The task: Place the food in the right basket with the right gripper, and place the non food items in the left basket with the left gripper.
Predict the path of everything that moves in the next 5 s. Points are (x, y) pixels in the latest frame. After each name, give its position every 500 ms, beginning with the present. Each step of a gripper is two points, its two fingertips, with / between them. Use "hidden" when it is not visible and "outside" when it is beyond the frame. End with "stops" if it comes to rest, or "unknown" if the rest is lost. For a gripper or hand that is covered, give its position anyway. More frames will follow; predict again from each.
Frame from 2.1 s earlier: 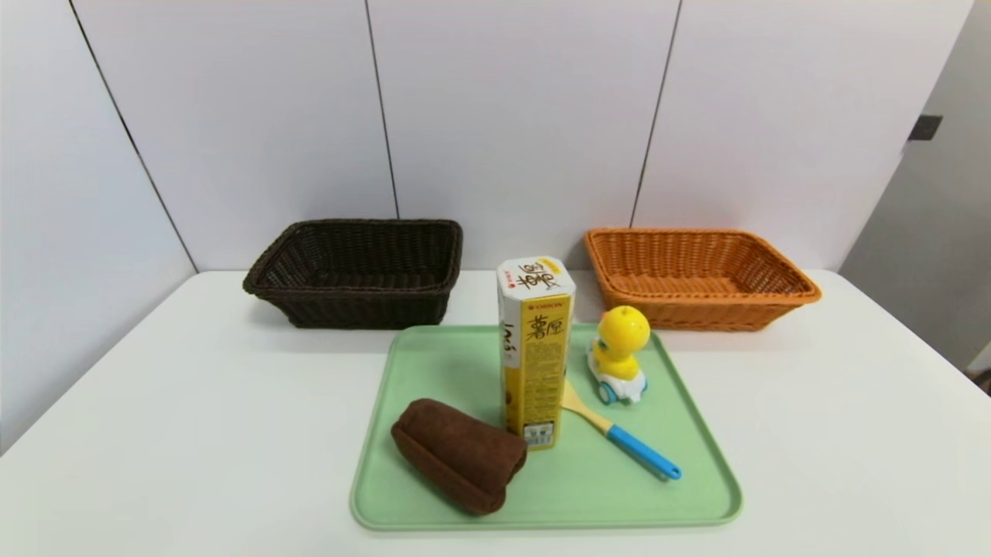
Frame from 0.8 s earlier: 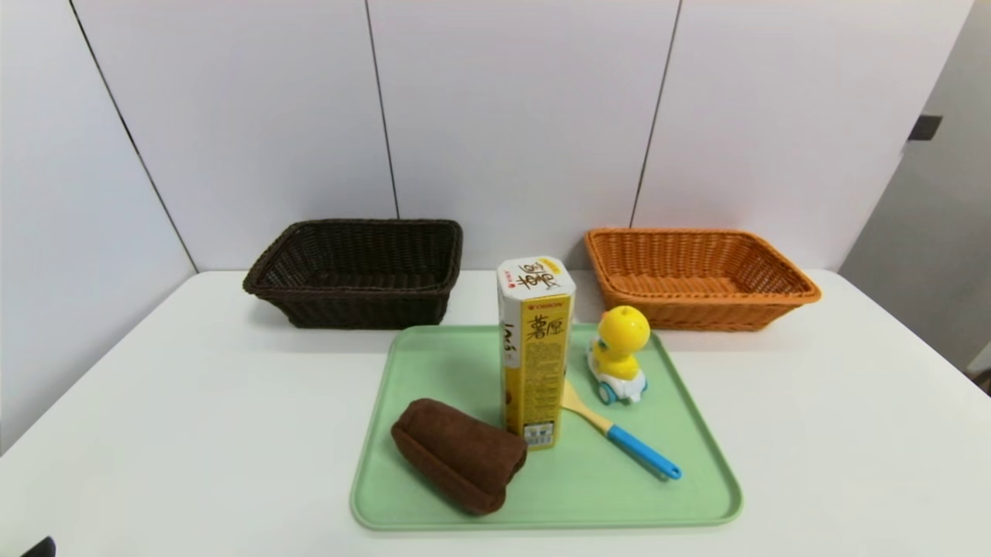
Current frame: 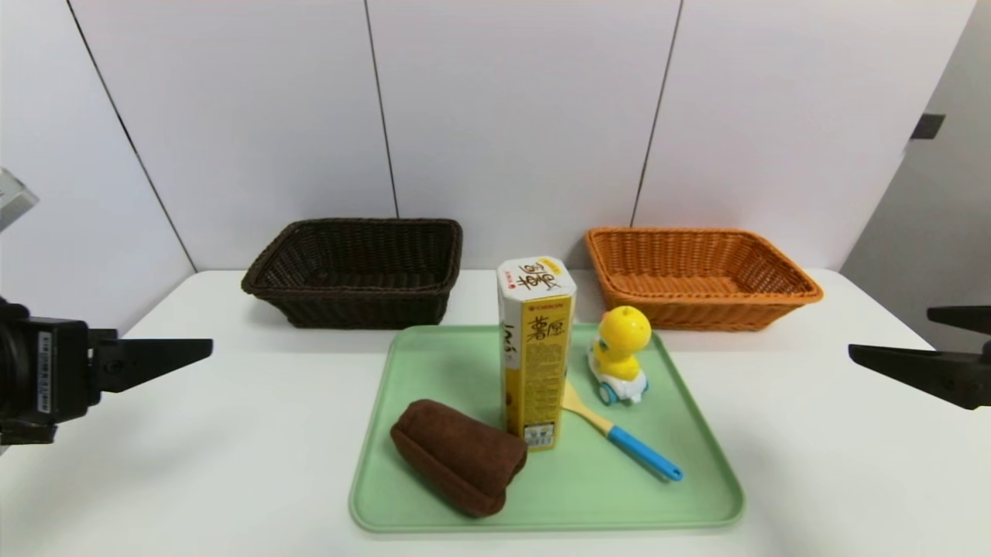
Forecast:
rolled brown towel: (458, 455) (458, 455) (458, 455) (458, 455) (458, 455) (458, 455) (458, 455) (458, 455) (460, 457) (441, 428) (406, 379)
robot's left gripper: (102, 340)/(199, 345) (225, 342)/(313, 341) (310, 333)/(396, 343) (356, 326)/(416, 383) (384, 350)/(393, 451) (426, 362)/(403, 472) (468, 390)/(444, 496) (476, 415)/(452, 516) (476, 431)/(457, 511) (461, 449)/(456, 470) (410, 373)/(408, 394)
robot's right gripper: (865, 358)/(943, 321) (792, 344)/(858, 300) (759, 339)/(824, 306) (747, 344)/(810, 314) (746, 351)/(807, 320) (747, 352)/(807, 320) (748, 347)/(808, 316) (751, 350)/(812, 320) (755, 350)/(815, 321) stops

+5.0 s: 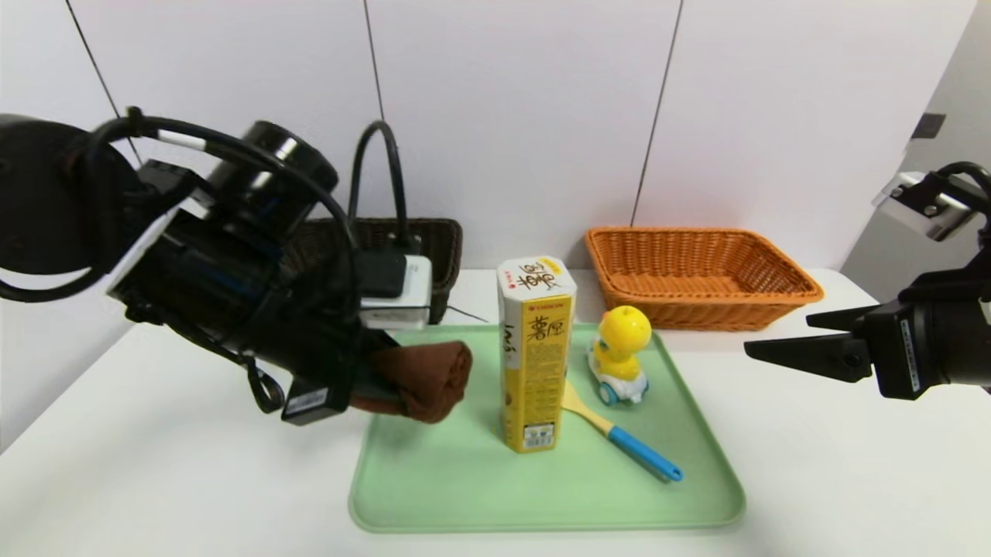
rolled brown towel: (406, 379) (363, 241) (348, 205) (360, 225) (383, 255) (394, 271) stops
robot's left gripper: (410, 373)/(408, 394) (362, 212)/(370, 226) (345, 199)/(354, 209) (350, 218)/(359, 228) (340, 206)/(367, 236) (329, 183)/(368, 216) (352, 180)/(410, 195) (338, 270)/(402, 298) (315, 344)/(376, 406) (304, 356)/(364, 425) (297, 362)/(357, 432)
robot's right gripper: (759, 353)/(819, 325) (757, 355)/(817, 327) (758, 363)/(818, 334) (758, 364)/(818, 335) (757, 364)/(817, 336) (759, 367)/(819, 338) (761, 360)/(823, 334) (765, 351)/(826, 322) (691, 336)/(740, 286) (589, 350)/(630, 279) (541, 334)/(591, 270)

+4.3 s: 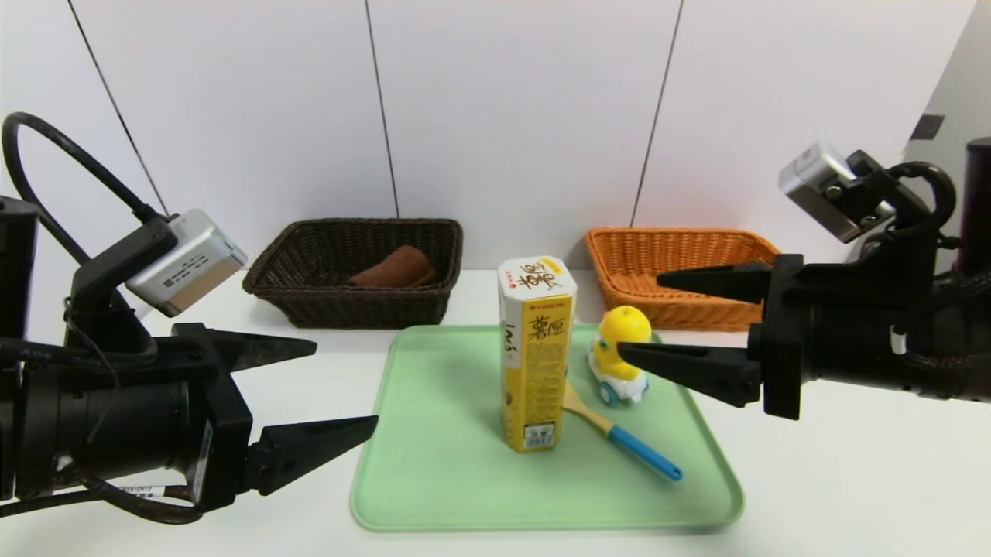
yellow potato chip box: (534, 354) (535, 354) (535, 353) (534, 352) (527, 348) (520, 343) (526, 302) (571, 214) (664, 167) (713, 180) (721, 197)
robot's left gripper: (310, 352)/(370, 420) (299, 360)/(359, 430) (298, 363)/(358, 432) (298, 370)/(358, 438) stops
robot's right gripper: (632, 350)/(671, 284) (556, 347)/(600, 277) (529, 341)/(579, 279) (506, 340)/(558, 282) (488, 360)/(539, 299) (505, 335)/(532, 304) (514, 296)/(540, 270) (550, 198)/(582, 183) (654, 127)/(690, 120) (714, 157)/(750, 151) (716, 173)/(750, 168)

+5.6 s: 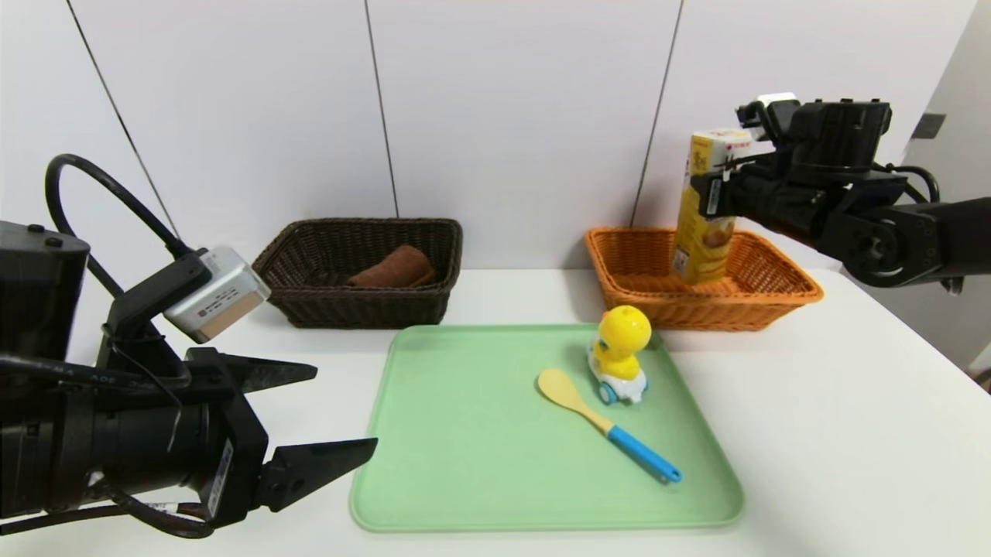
yellow potato chip box: (711, 207) (699, 228) stops
robot's left gripper: (310, 377)/(369, 443) (315, 381)/(375, 444) (314, 380)/(374, 443) (306, 371)/(365, 436) (320, 329)/(385, 379) (382, 318)/(460, 345) (452, 339)/(541, 362) (513, 314)/(591, 370) (579, 360)/(615, 469) (645, 403)/(657, 529) (676, 411)/(695, 519)
robot's right gripper: (705, 180)/(739, 176) (689, 193)/(744, 186) (721, 195)/(790, 187) (831, 170)/(917, 169) (926, 233)/outside (960, 301)/outside (952, 313)/outside (942, 315)/outside (940, 317)/outside (931, 339)/outside (926, 358)/outside

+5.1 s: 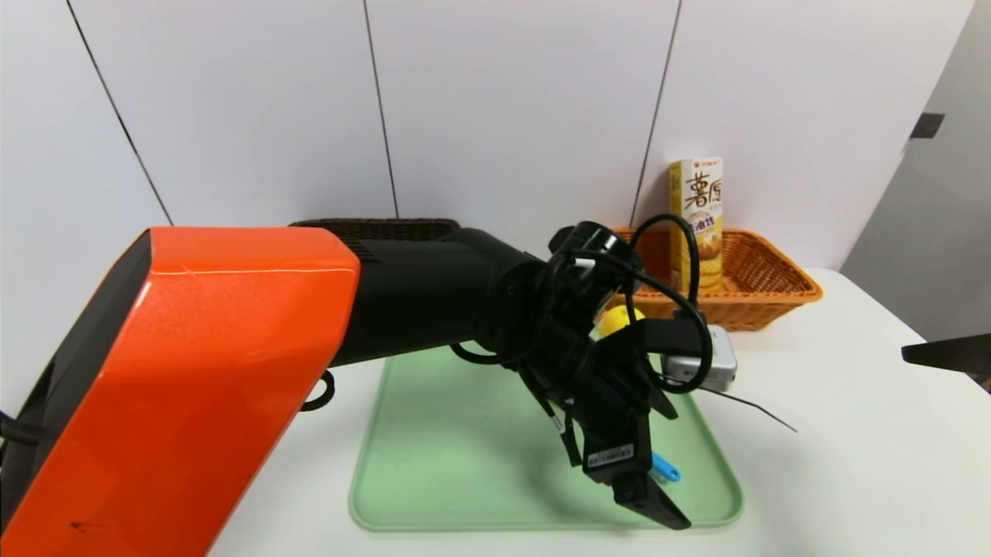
wooden spoon with blue handle: (605, 424) (605, 424) (605, 424) (605, 424) (605, 424) (605, 424) (605, 424) (599, 432) (579, 421) (553, 368) (456, 279)
robot's left gripper: (674, 417)/(691, 522) (652, 410)/(669, 506) (632, 410)/(648, 501) (620, 410)/(637, 496) (613, 408)/(633, 491) (614, 410)/(634, 492) (614, 413)/(632, 490) (620, 439)/(624, 456) (623, 436)/(624, 439) (615, 378)/(615, 381) (505, 225)/(506, 227)
robot's right gripper: (926, 360)/outside (929, 369)/outside (929, 372)/outside (931, 376)/outside (929, 376)/outside (928, 376)/outside (928, 375)/outside (929, 375)/outside (931, 379)/outside (939, 381)/outside (943, 382)/outside

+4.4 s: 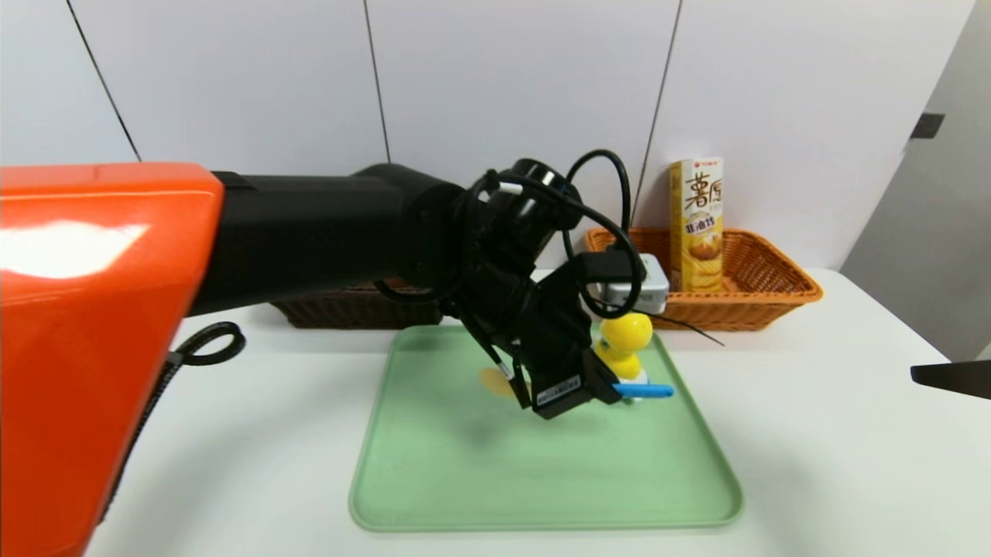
wooden spoon with blue handle: (573, 385) (475, 297) (378, 209) (357, 236) (375, 272) (375, 272) (375, 272) (375, 272) hidden (375, 272) (375, 272)
robot's left gripper: (620, 397)/(620, 399) (532, 255)/(533, 257) (424, 197)/(425, 199) (393, 225)/(394, 227) (381, 220)/(400, 246) (376, 181)/(423, 206) (371, 225)/(438, 238) (392, 258)/(472, 271) (458, 303)/(552, 314) (511, 344)/(605, 357) (525, 363)/(620, 371)
robot's right gripper: (937, 381)/outside (942, 382)/outside (947, 385)/outside (959, 385)/outside (971, 389)/outside (971, 384)/outside (962, 380)/outside (963, 382)/outside (967, 386)/outside (973, 387)/outside (980, 389)/outside

